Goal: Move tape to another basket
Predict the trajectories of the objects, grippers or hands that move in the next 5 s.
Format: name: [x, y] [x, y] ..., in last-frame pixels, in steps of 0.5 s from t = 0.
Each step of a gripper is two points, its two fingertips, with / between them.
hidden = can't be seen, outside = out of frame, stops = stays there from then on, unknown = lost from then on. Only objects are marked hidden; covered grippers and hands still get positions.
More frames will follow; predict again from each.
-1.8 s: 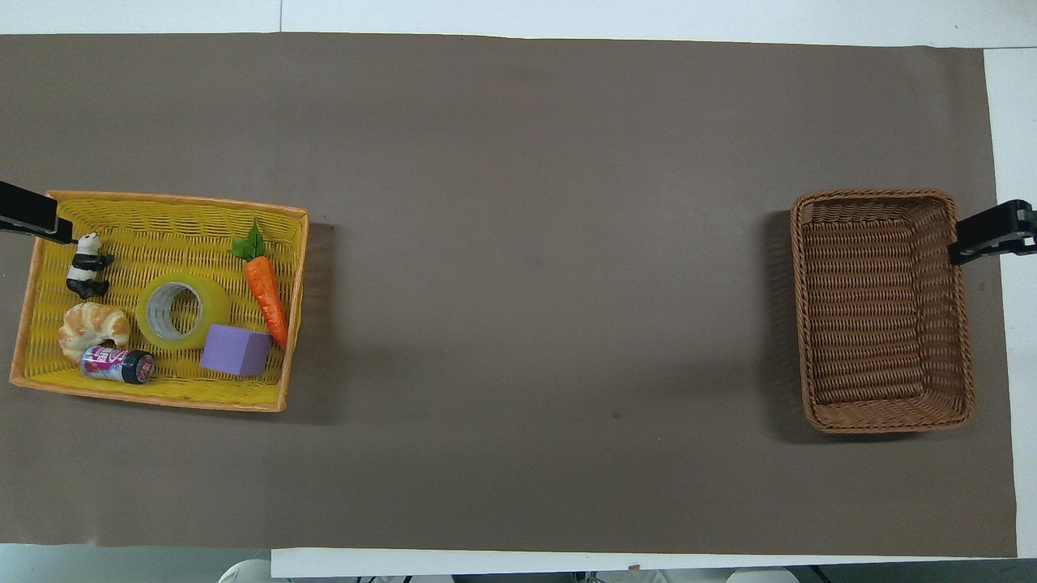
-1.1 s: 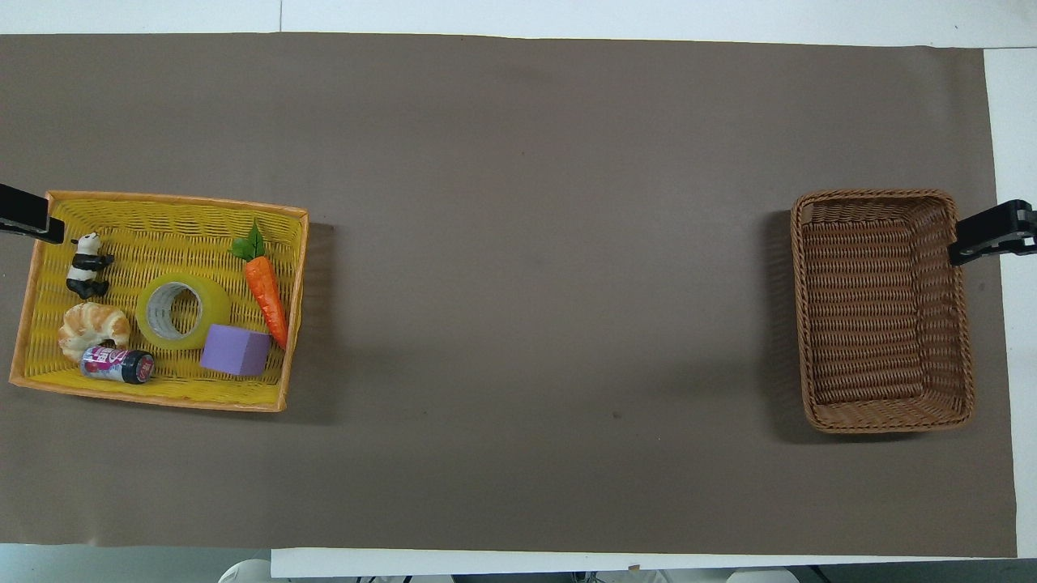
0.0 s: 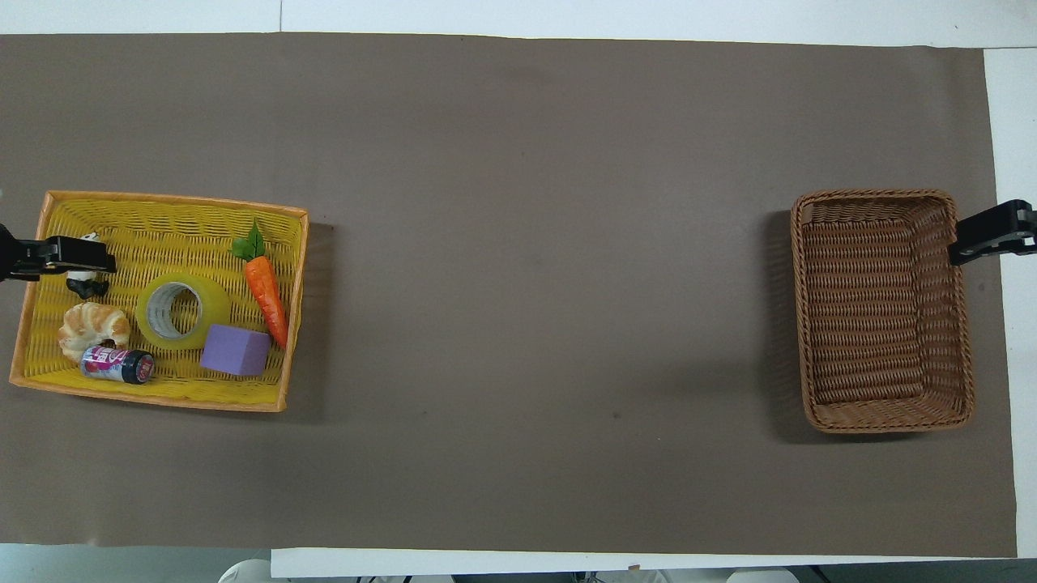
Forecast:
yellow tape roll: [183, 309] [183, 309] [183, 309] [183, 309] [184, 310] [188, 312] [197, 220] [484, 220] stops
robot's left gripper: [101, 261]/[29, 271] [156, 295]/[93, 296] [160, 308]/[116, 305] [169, 306]/[135, 304] [172, 317]/[149, 316] [170, 312]/[157, 311] [178, 226]/[163, 227] [460, 224]/[445, 226] stops
robot's right gripper: outside/[957, 255] outside/[957, 255] outside/[957, 255] outside/[957, 255] outside/[957, 255] outside/[957, 255] outside/[957, 255] outside/[957, 255] outside/[954, 257] [835, 227]/[781, 227] [610, 183]/[568, 168]

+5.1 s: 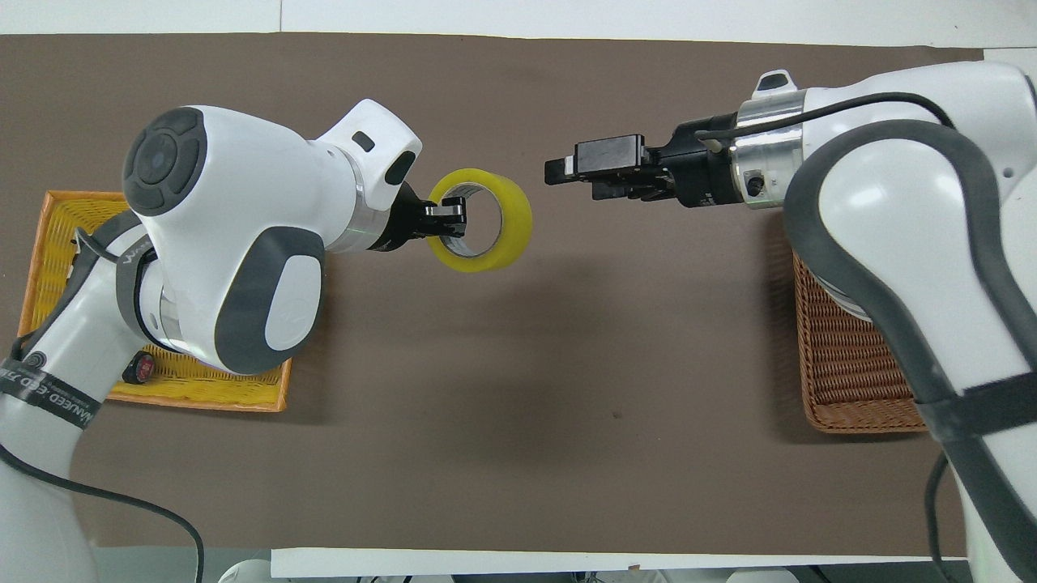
yellow tape roll: [478, 220] [478, 228] [478, 232] [478, 232] [478, 232] [476, 232] [482, 230] [683, 228] [839, 282] [875, 321] [877, 321]
robot's left gripper: [455, 225]/[440, 227] [454, 236]/[440, 238] [454, 237]/[439, 239] [454, 237]/[439, 239] [453, 237]/[439, 239] [455, 229]/[417, 232] [245, 158]/[174, 170] [45, 160]/outside outside [65, 180]/outside [69, 167]/outside
robot's right gripper: [595, 189]/[552, 174] [555, 213]/[514, 197] [541, 232]/[500, 216] [529, 237]/[489, 225] [519, 235]/[494, 229] [519, 236]/[494, 230] [522, 234]/[498, 228] [690, 212]/[675, 204] [906, 292]/[903, 294] [901, 317]/[898, 321] [898, 314]/[893, 319]

